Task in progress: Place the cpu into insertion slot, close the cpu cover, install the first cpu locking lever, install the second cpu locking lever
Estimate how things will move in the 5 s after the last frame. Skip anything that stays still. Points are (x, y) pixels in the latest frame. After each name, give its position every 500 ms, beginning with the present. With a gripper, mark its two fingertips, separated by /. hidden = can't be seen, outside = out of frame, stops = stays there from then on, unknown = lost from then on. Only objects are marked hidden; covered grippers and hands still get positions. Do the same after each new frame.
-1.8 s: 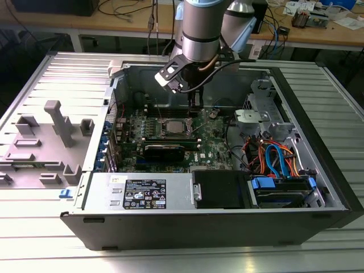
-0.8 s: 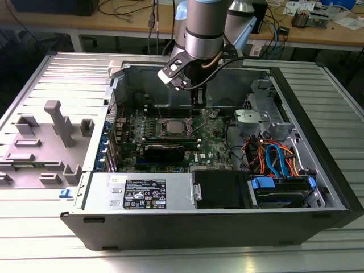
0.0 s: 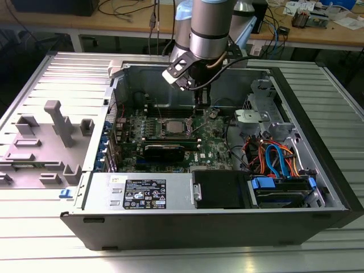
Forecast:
gripper: (198, 114)/(198, 114) (202, 113)/(202, 113) (207, 113)/(207, 113) (213, 113)/(213, 113) (213, 113)/(213, 113) (213, 114)/(213, 114) (213, 116)/(213, 116) (210, 116)/(210, 116) (208, 116)/(208, 116) stops

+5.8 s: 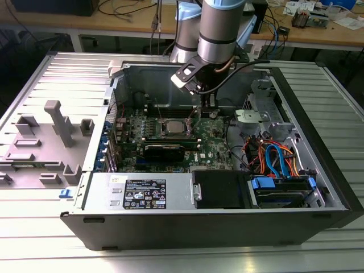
metal CPU socket cover: (194, 119) (193, 118) (191, 118) (190, 118) (189, 118) (186, 119) (179, 124) (176, 126) stops
gripper: (204, 116)/(204, 116) (202, 116)/(202, 116) (200, 116)/(200, 116) (198, 116)/(198, 116) (196, 116)/(196, 116) (195, 116)/(195, 116) (194, 116)/(194, 116) (194, 116)/(194, 116) (192, 116)/(192, 116) (189, 117)/(189, 117) (187, 118)/(187, 118)

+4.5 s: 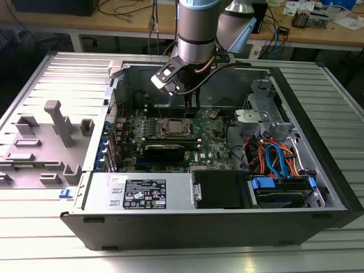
gripper: (189, 117)/(189, 117) (187, 118)/(187, 118) (186, 118)/(186, 118) (186, 118)/(186, 118) (185, 119)/(185, 118) (185, 119)/(185, 119) (184, 120)/(184, 120) (183, 120)/(183, 120) stops

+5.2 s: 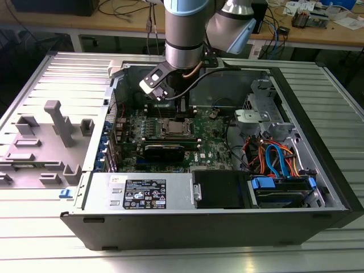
gripper: (179, 121)/(179, 121) (174, 122)/(174, 122) (170, 124)/(170, 124) (168, 127)/(168, 127) (168, 127)/(168, 127) (168, 127)/(168, 127) (168, 127)/(168, 127) (168, 127)/(168, 126) (172, 127)/(172, 126) (176, 127)/(176, 127) (177, 127)/(177, 127)

